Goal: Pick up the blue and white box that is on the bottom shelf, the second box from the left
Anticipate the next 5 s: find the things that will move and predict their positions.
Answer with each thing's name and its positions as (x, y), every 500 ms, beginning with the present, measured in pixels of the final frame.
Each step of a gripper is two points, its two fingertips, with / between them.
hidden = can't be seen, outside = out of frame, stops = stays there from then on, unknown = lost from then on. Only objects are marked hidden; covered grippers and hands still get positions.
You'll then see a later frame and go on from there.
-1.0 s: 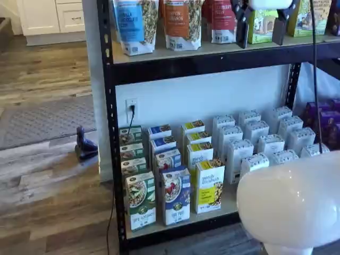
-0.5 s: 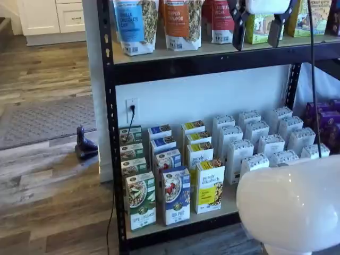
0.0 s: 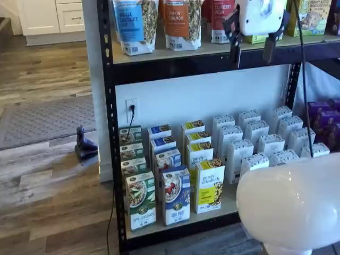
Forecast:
white robot gripper with black fingers: (235, 67)/(268, 62) (225, 90)/(256, 86) (216, 113)/(246, 108) (207, 131)/(235, 126) (198, 147)/(224, 143) (187, 156)/(213, 152) (178, 163)/(203, 159) (176, 171)/(200, 166) (176, 174)/(200, 168) (175, 175)/(198, 170) (173, 174)/(195, 169)

